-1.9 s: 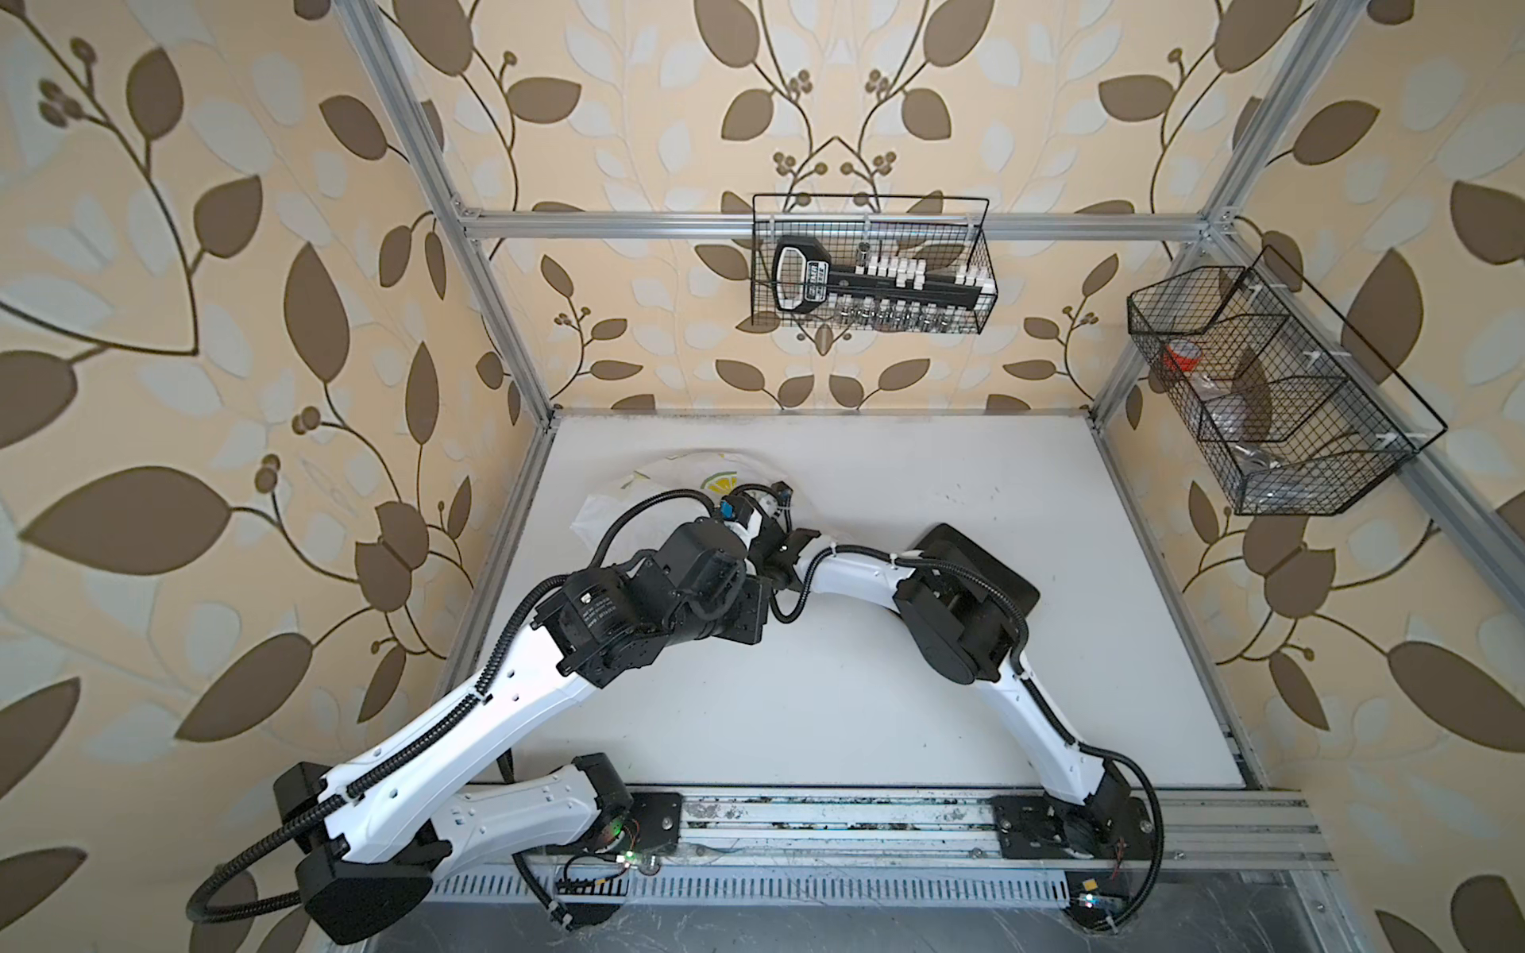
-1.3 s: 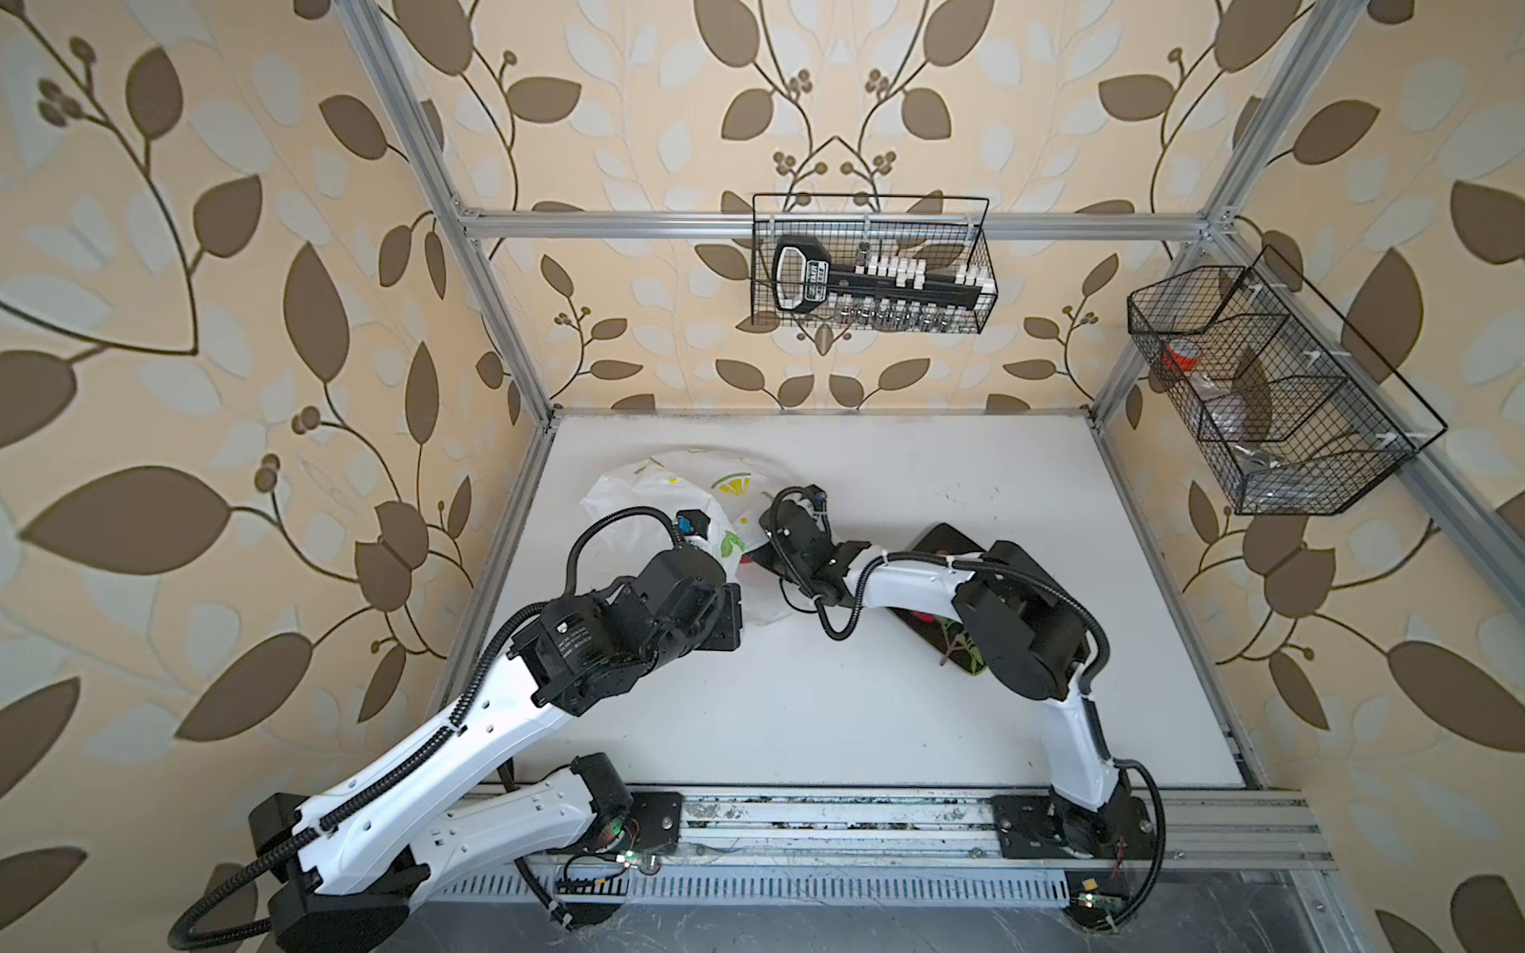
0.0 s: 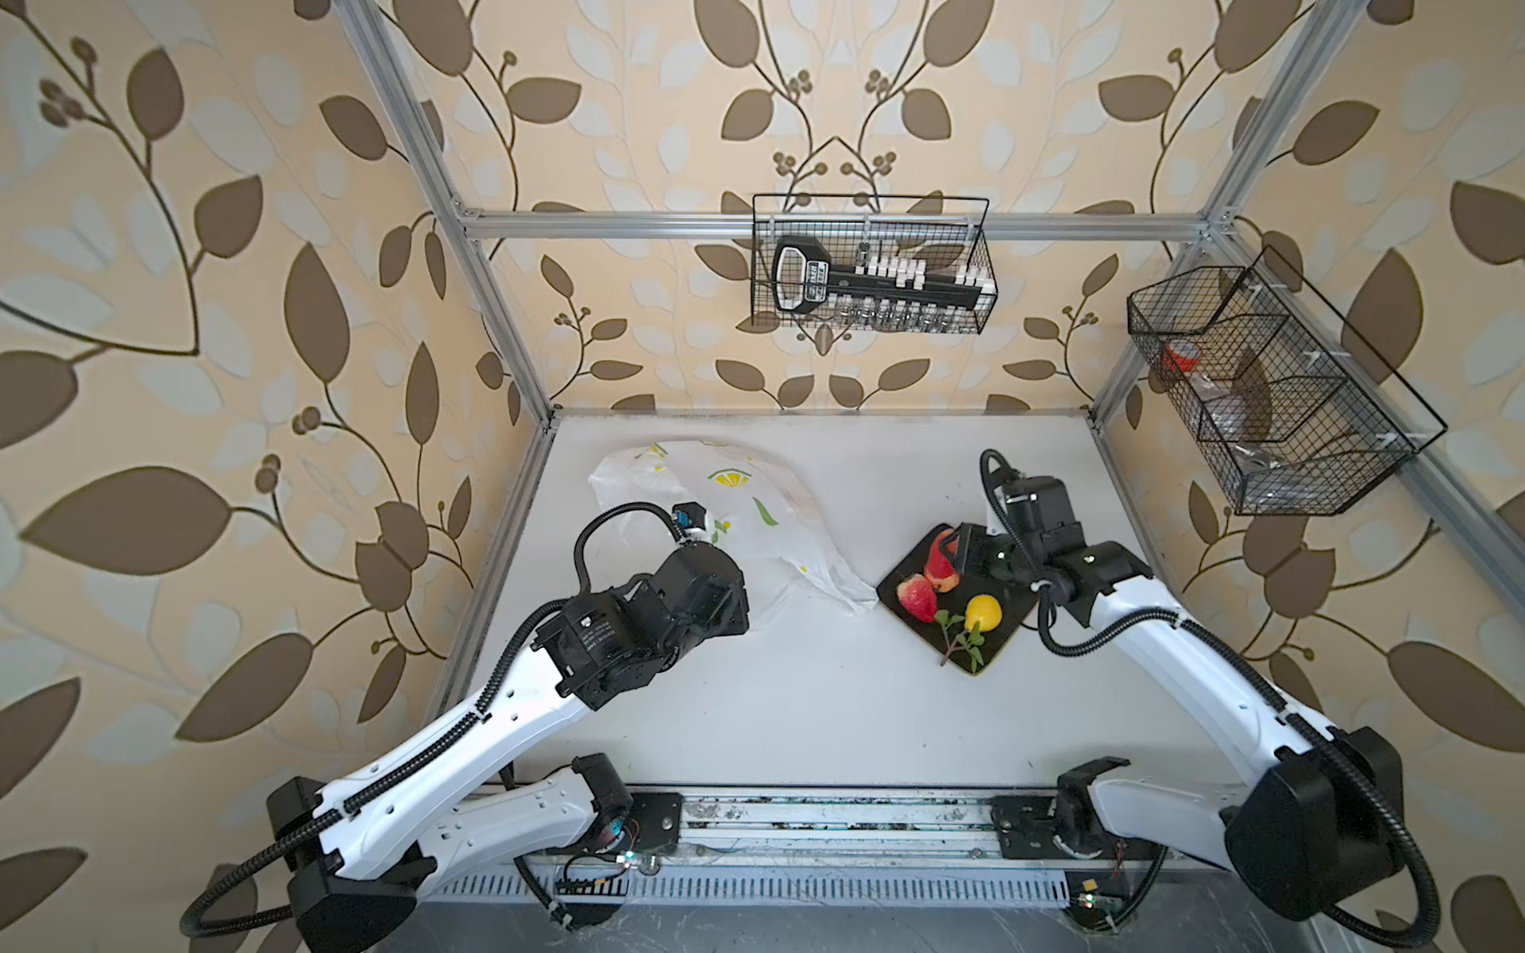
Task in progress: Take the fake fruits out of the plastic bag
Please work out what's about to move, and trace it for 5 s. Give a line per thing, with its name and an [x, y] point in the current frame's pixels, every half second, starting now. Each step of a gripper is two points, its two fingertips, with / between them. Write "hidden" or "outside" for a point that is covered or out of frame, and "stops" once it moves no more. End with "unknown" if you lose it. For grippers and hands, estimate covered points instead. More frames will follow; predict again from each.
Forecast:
white plastic bag with lemon print: [727, 531] [727, 531] [727, 531] [725, 531] [714, 525] [701, 521] [692, 528] [677, 534] [681, 536] [672, 536] [657, 550]
red apple: [948, 553] [979, 567] [979, 569] hidden [984, 577] hidden hidden [984, 577] stops
robot's left gripper: [730, 585]/[732, 585] [729, 587]/[731, 586] [727, 588]/[730, 588] [728, 587]/[730, 587] [732, 576]/[734, 576] [745, 572]/[747, 572] [764, 596]/[766, 596] [770, 605]/[772, 605] [777, 610]/[779, 611] [773, 615]/[775, 615] [727, 611]/[729, 611]
robot's right gripper: [941, 547]/[963, 552] [974, 556]/[995, 563] [976, 549]/[1013, 560] [854, 574]/[879, 563] [759, 600]/[777, 593] [773, 518]/[808, 525] [779, 496]/[813, 514] [748, 497]/[785, 507] [719, 508]/[758, 501] [710, 501]/[730, 498] [756, 513]/[772, 511]

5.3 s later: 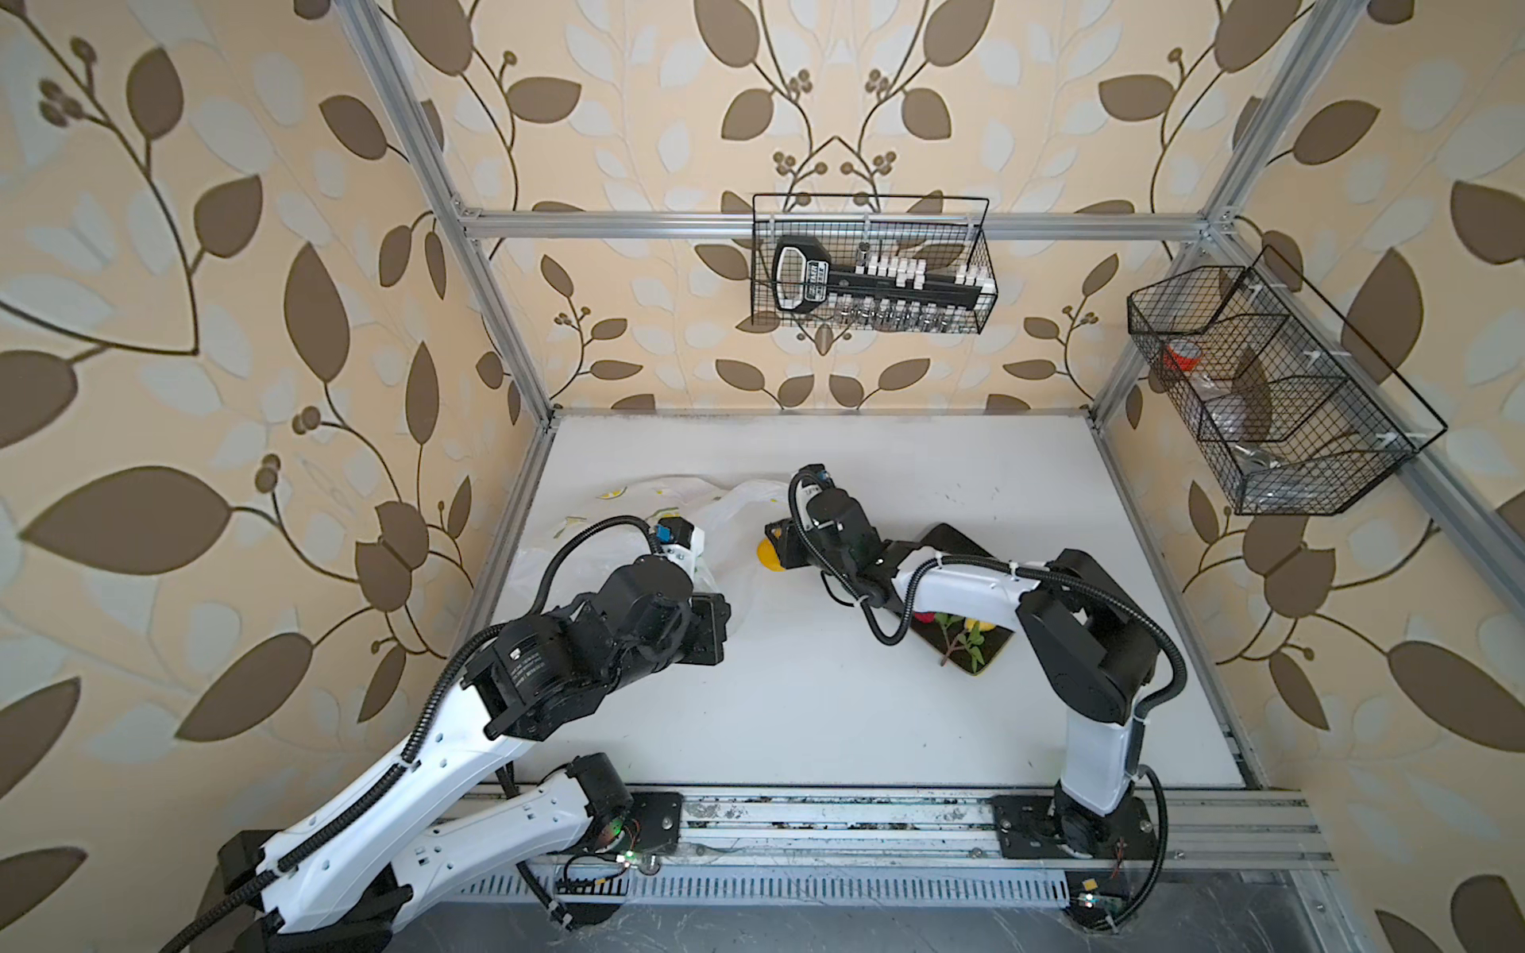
white plastic bag with lemon print: [660, 548] [670, 543] [670, 541] [667, 543] [665, 544] [662, 546] [660, 547] [691, 532] [723, 520] [735, 519] [742, 523]
orange fruit: [774, 553] [836, 619] [953, 546] [954, 547] [955, 549] [956, 550] hidden hidden hidden hidden hidden
red and yellow strawberry: hidden hidden hidden hidden hidden hidden hidden [720, 513] [761, 503] [784, 500] hidden
robot's left gripper: [727, 610]/[729, 610] [744, 576]/[746, 576] [742, 583]/[744, 583] [738, 592]/[740, 592] [734, 597]/[736, 597] [724, 600]/[726, 600] [718, 603]/[720, 603] [695, 605]/[697, 605] [695, 581]/[697, 581] [733, 585]/[734, 584] [727, 592]/[729, 591]
robot's right gripper: [768, 530]/[782, 528] [825, 598]/[839, 595] [950, 520]/[966, 524] [954, 514]/[971, 516] [937, 523]/[970, 526] [921, 481]/[962, 478] [791, 535]/[823, 510] [795, 502]/[795, 502] [849, 516]/[850, 516] [853, 511]/[889, 496] [790, 580]/[798, 561]

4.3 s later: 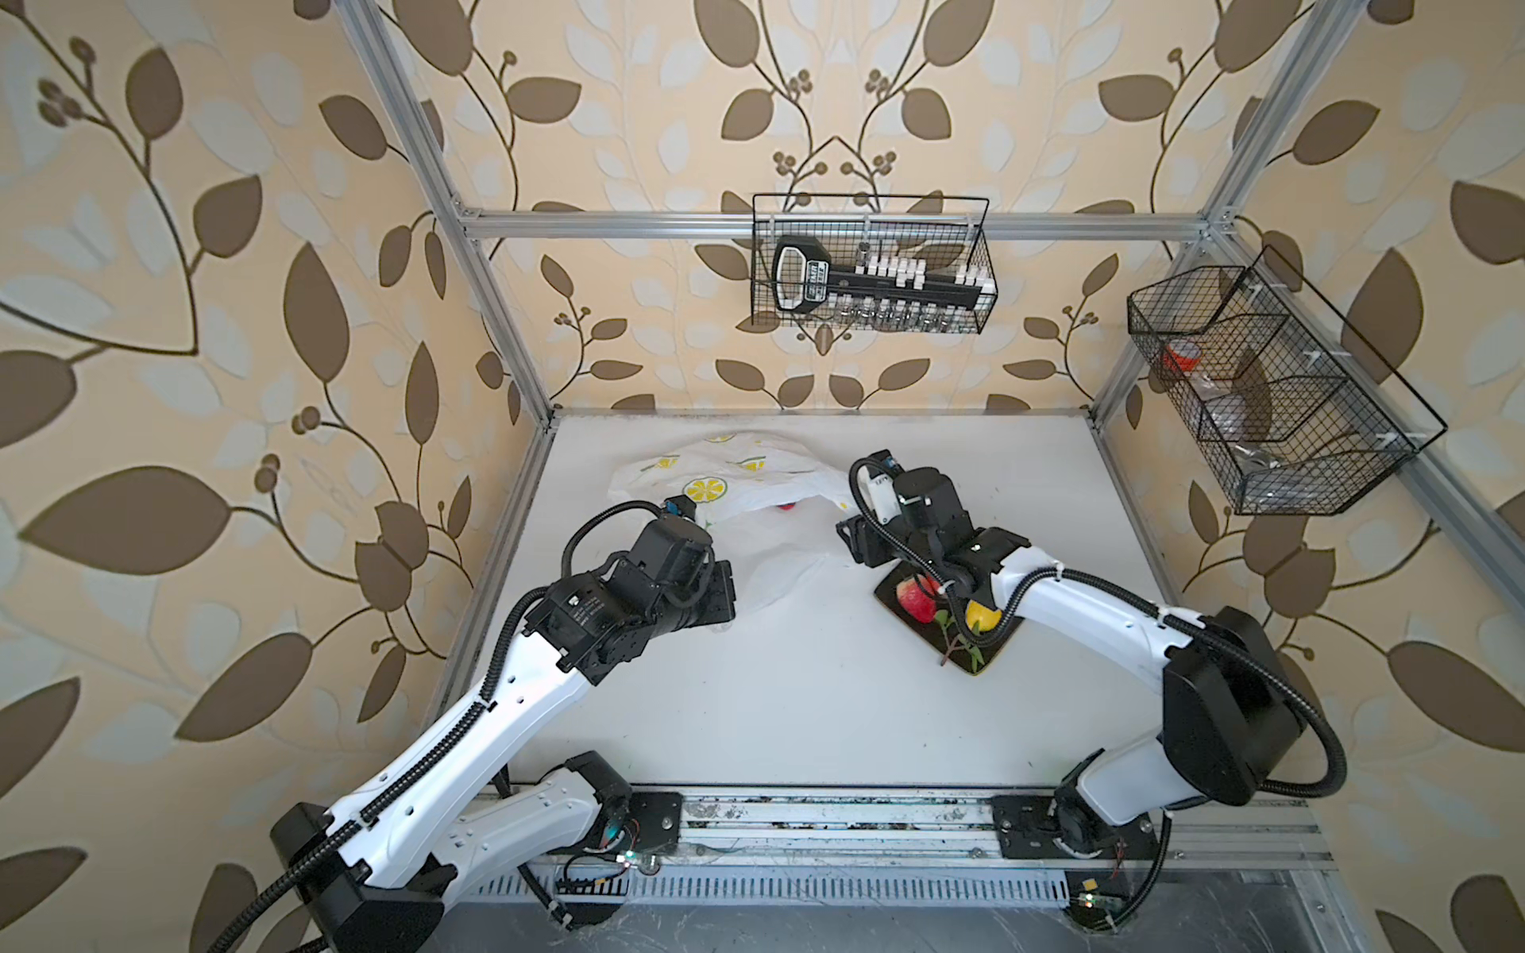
red and yellow strawberry: [784, 500] hidden hidden hidden hidden hidden hidden [767, 556] [790, 609] [873, 619] [998, 588]
robot's left gripper: [724, 587]/[726, 586] [733, 587]/[735, 587] [717, 598]/[719, 597] [725, 599]/[727, 599] [738, 617]/[740, 617] [741, 623]/[743, 623] [735, 622]/[737, 623] [723, 598]/[725, 597] [727, 570]/[729, 570] stops
robot's right gripper: [838, 528]/[869, 517] [815, 573]/[834, 548] [766, 563]/[771, 547] [749, 555]/[763, 533] [756, 517]/[791, 509] [754, 521]/[789, 516] [760, 520]/[779, 517] [755, 559]/[773, 554] [769, 621]/[784, 609] [853, 631]/[871, 619] [1004, 569]/[1028, 580]

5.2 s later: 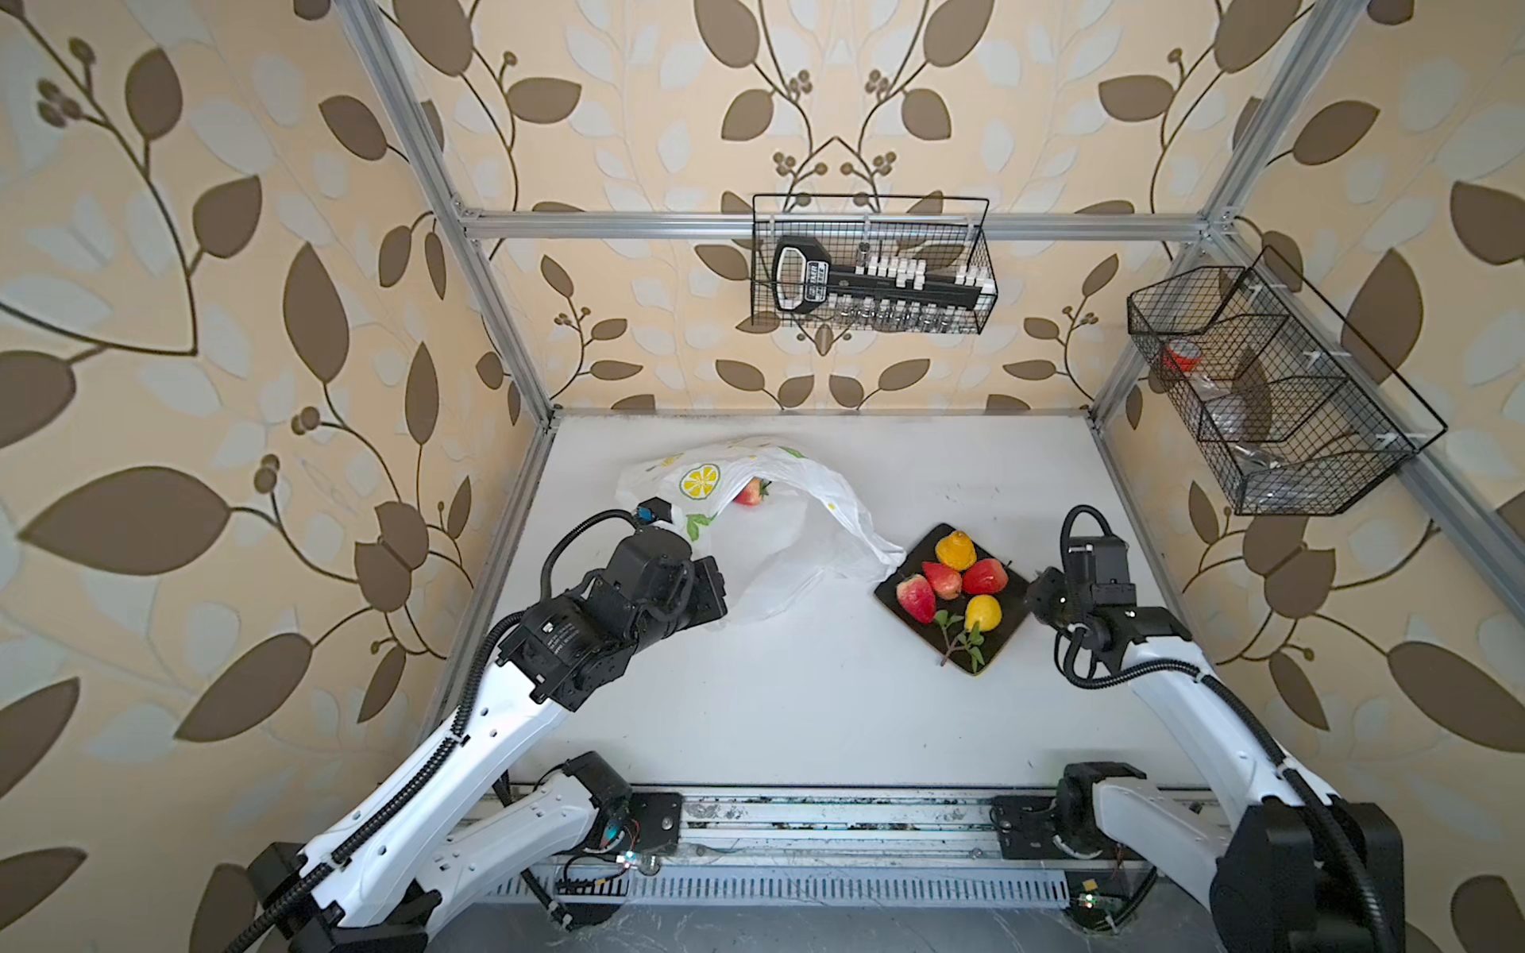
red and yellow strawberry: [748, 491] [748, 491] [748, 491] [748, 491] [748, 491] hidden hidden hidden hidden [747, 540] [755, 567]
robot's left gripper: [719, 579]/[721, 579] [718, 582]/[720, 581] [718, 582]/[720, 582] [721, 583]/[722, 583] [722, 581]/[724, 581] [726, 587]/[728, 587] [742, 591]/[744, 591] [755, 592]/[757, 592] [733, 602]/[735, 602] [704, 607]/[706, 606] [702, 572]/[704, 571]
robot's right gripper: [1032, 590]/[1053, 605] [1008, 586]/[1027, 606] [1011, 574]/[1037, 602] [895, 544]/[923, 543] [748, 583]/[771, 569] [746, 524]/[767, 536] [739, 496]/[757, 519] [721, 489]/[737, 511] [725, 500]/[738, 512] [750, 518]/[764, 529] [755, 554]/[768, 562]

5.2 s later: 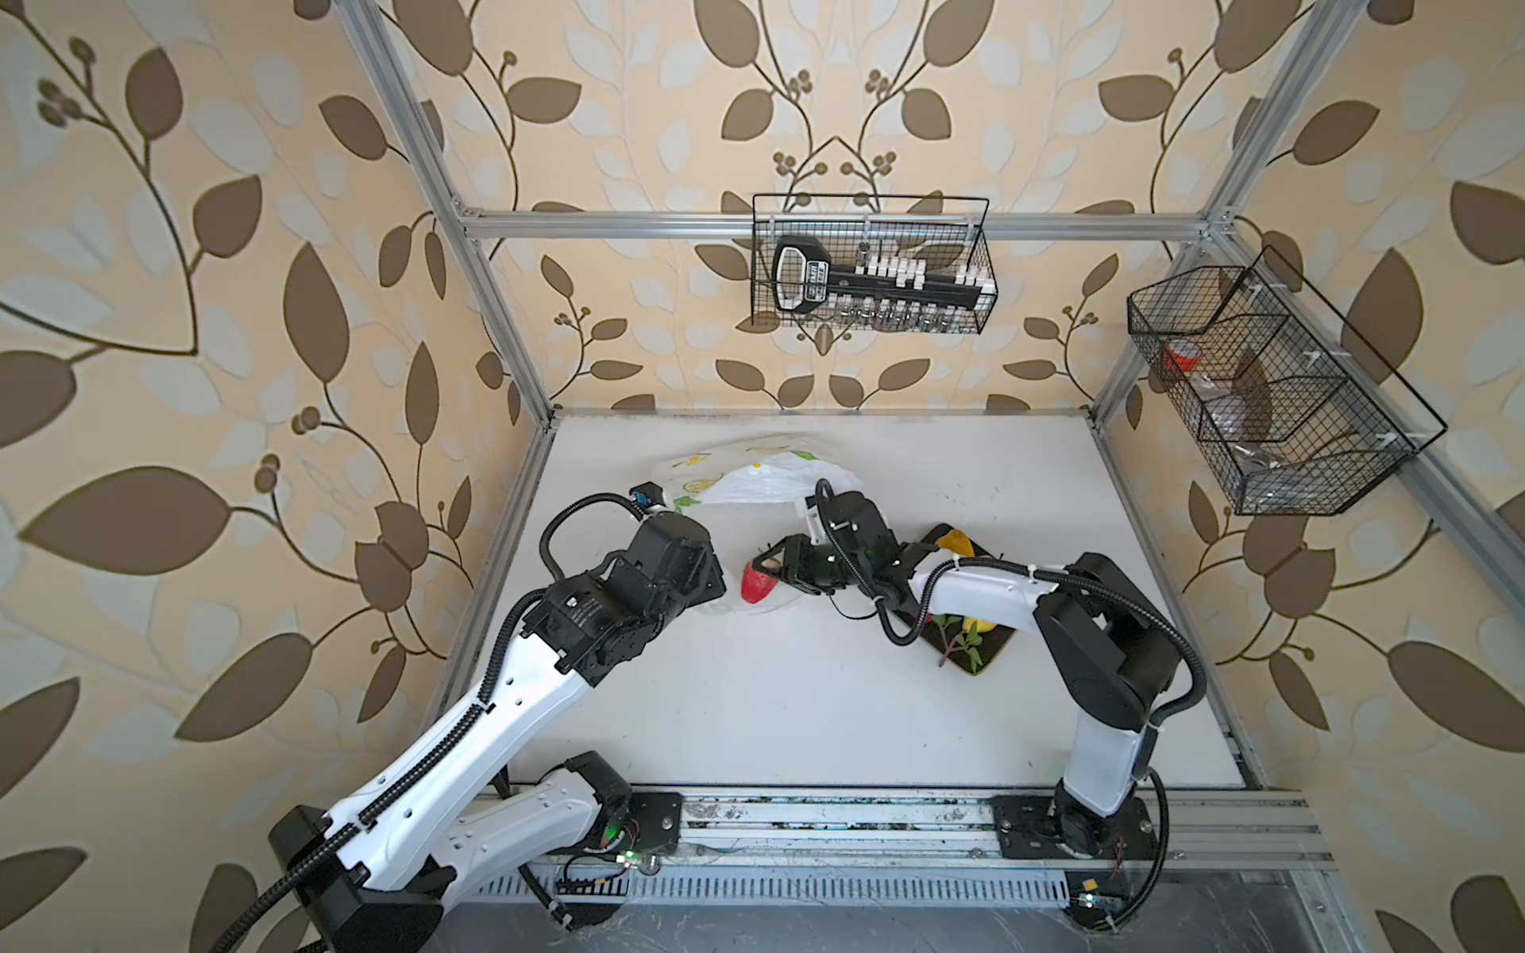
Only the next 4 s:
white plastic bag with lemon print: [758, 519] [753, 518] [755, 525] [751, 529] [753, 534] [755, 545] [754, 550] [744, 546] [734, 541]
red and yellow strawberry: [760, 579] [796, 605] [891, 597] [986, 565] [979, 586] [972, 601] stops
robot's left gripper: [700, 560]/[703, 560] [690, 551]/[692, 550] [675, 552]/[677, 551] [676, 564]/[678, 563] [665, 593]/[696, 583] [618, 590]/[688, 565] [610, 546]/[675, 530] [594, 574]/[656, 564] [609, 569]/[665, 561]
robot's right gripper: [756, 566]/[770, 572] [783, 599]/[797, 597] [889, 578]/[908, 579] [987, 541]/[1007, 551] [976, 570]/[998, 583] [1005, 542]/[1044, 562] [1059, 558]/[1102, 581] [1033, 543]/[1079, 558] [1012, 541]/[1070, 553]

